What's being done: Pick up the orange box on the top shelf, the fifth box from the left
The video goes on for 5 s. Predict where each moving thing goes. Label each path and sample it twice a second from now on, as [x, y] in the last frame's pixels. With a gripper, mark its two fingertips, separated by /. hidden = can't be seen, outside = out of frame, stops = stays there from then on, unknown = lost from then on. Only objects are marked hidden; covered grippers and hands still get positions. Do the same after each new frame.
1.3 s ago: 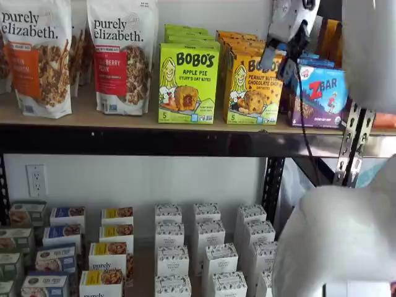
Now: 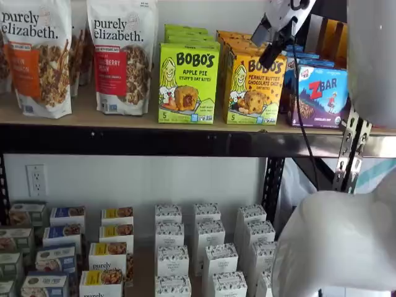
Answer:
robot gripper: [254, 44]/[264, 67] [257, 46]/[266, 68] [259, 49]/[269, 70] [261, 51]/[272, 71] [261, 53]/[272, 74] [260, 55]/[272, 76] [261, 57]/[273, 78] [262, 59]/[273, 79] [261, 60]/[272, 81] stops

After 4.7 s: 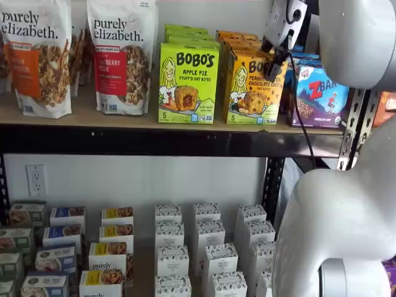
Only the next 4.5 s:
orange Bobo's peanut butter chocolate chip box: [255, 87] [255, 87] [255, 87] [255, 87] [255, 87] [256, 87] [257, 87] [268, 101] [278, 116] [288, 130]
robot gripper: [262, 62]/[270, 81] [262, 62]/[270, 82] [262, 63]/[269, 83] [262, 64]/[269, 83] [262, 65]/[268, 82] [263, 66]/[268, 81] [264, 66]/[269, 80] [275, 79]/[279, 92] [286, 91]/[290, 105] [296, 104]/[301, 118]

